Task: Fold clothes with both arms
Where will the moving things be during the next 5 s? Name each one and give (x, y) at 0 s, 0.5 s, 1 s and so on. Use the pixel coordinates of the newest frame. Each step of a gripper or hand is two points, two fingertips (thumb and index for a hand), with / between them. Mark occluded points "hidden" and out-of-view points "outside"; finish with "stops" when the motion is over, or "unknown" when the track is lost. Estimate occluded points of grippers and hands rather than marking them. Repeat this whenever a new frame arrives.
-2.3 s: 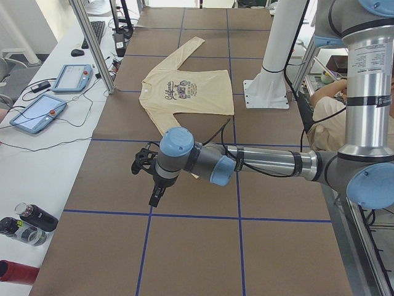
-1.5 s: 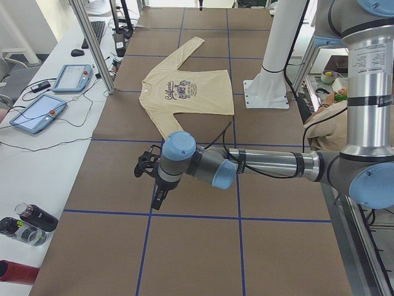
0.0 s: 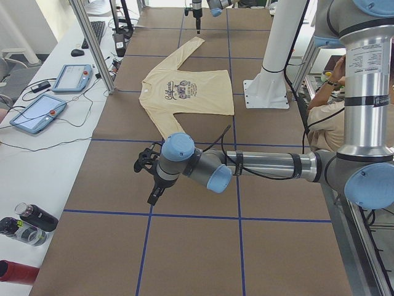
robot's right gripper: (199, 34)/(200, 30) (198, 38)/(199, 34) (197, 39)/(198, 35) (196, 39)/(197, 36) (196, 38)/(197, 38) (195, 37)/(195, 37) (190, 35)/(190, 35) (181, 48)/(181, 48) (174, 60)/(174, 60) (172, 69)/(172, 69) (177, 82)/(177, 82)

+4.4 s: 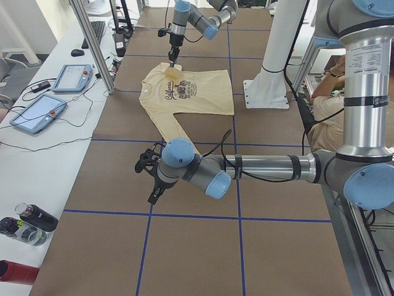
robot's left gripper: (154, 199)/(166, 180) (154, 199)/(166, 180) (154, 199)/(166, 180) (152, 195)/(164, 177) (158, 186)/(170, 168) (172, 174)/(179, 156) (186, 177)/(192, 161) (191, 181)/(195, 169) (192, 181)/(195, 172) stops
robot's right gripper: (172, 68)/(172, 67) (176, 80)/(176, 80) (182, 91)/(182, 91) (180, 97)/(181, 95) (172, 89)/(178, 84) (174, 65)/(180, 62) (175, 51)/(183, 49) stops

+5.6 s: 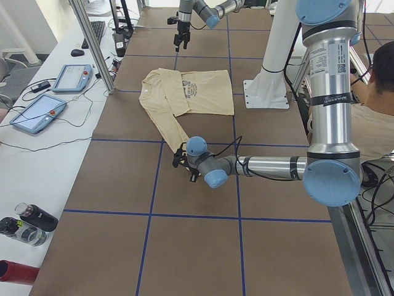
cream long-sleeve shirt: (183, 101) (182, 99) (182, 97) (183, 95) stops
human hand on the left: outside outside (328, 79)/(326, 75) (324, 83)/(322, 79) (321, 86)/(318, 82) (319, 89)/(316, 85) (320, 91)/(317, 87) (322, 93)/(319, 89) (323, 93)/(320, 88) (323, 89)/(320, 86) (321, 86)/(320, 83)
robot's left gripper: (196, 175)/(196, 175) (186, 141)/(186, 141) (173, 96)/(173, 96) (180, 70)/(180, 70) (183, 58)/(183, 58) (190, 60)/(190, 60) (190, 62)/(189, 59) (189, 72)/(188, 59) (189, 87)/(188, 73) (187, 95)/(188, 81) (188, 95)/(189, 82)
robot's right gripper: (177, 52)/(184, 49) (178, 47)/(185, 45) (181, 42)/(187, 38) (182, 39)/(188, 35) (182, 38)/(188, 34) (182, 37)/(188, 33) (182, 37)/(188, 33) (184, 40)/(190, 37) (199, 55)/(206, 51) (217, 69)/(223, 65) (220, 73)/(226, 70)

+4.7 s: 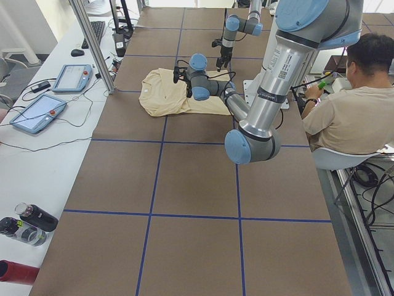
human hand on the left: (323, 88)/(320, 84) (321, 85)/(319, 82) (320, 84)/(319, 81) (320, 84)/(319, 81) (320, 84)/(319, 81) (321, 83)/(320, 79) (322, 82)/(322, 78) (324, 81)/(323, 77) (325, 79)/(325, 75) stops
robot's left gripper: (187, 95)/(188, 81) (188, 96)/(189, 82) (188, 96)/(189, 82) (188, 96)/(189, 82) (188, 97)/(189, 83) (187, 97)/(189, 83) (188, 97)/(189, 83) (189, 97)/(188, 83) (208, 104)/(204, 92) (223, 113)/(219, 101) (230, 114)/(227, 104)
robot's right gripper: (219, 72)/(225, 68) (221, 73)/(226, 69) (221, 72)/(227, 68) (221, 72)/(227, 69) (222, 72)/(227, 69) (223, 73)/(228, 70) (226, 71)/(226, 71) (227, 70)/(227, 70) stops

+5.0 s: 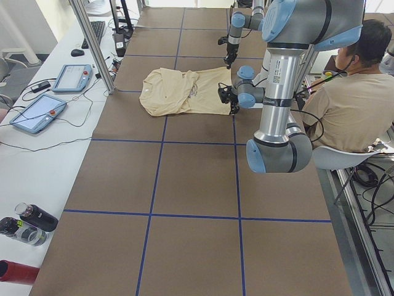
robot's left gripper: (230, 114)/(226, 104) (232, 115)/(228, 106) (232, 116)/(228, 107) (232, 115)/(229, 109) (233, 115)/(231, 109) (234, 115)/(232, 109) (235, 115)/(233, 110) (234, 113)/(234, 112) (239, 108)/(239, 108) (240, 100)/(240, 100) (208, 95)/(208, 95)
robot's right gripper: (228, 69)/(228, 69) (228, 69)/(228, 69) (228, 69)/(228, 69) (228, 69)/(228, 69) (228, 69)/(228, 69) (228, 69)/(228, 69) (228, 69)/(228, 69) (228, 69)/(228, 69) (230, 68)/(230, 67) (233, 60)/(233, 60) (215, 54)/(215, 54)

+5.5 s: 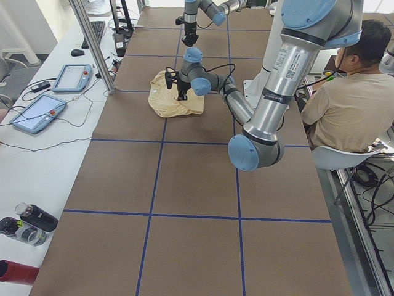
robot's left gripper: (179, 100)/(179, 100) (170, 100)/(170, 100) (156, 107)/(156, 107) (152, 111)/(152, 111) (151, 113)/(151, 113) (152, 114)/(151, 111) (151, 108)/(150, 104) (150, 111)/(150, 106) (145, 113)/(145, 108) stops
robot's right gripper: (190, 52)/(190, 52) (177, 55)/(177, 55) (167, 61)/(167, 61) (164, 66)/(165, 66) (164, 68)/(165, 68) (163, 70)/(167, 67) (168, 64)/(176, 60) (180, 61)/(189, 59) (186, 68)/(195, 67) (188, 72)/(196, 71) (190, 73)/(194, 72)

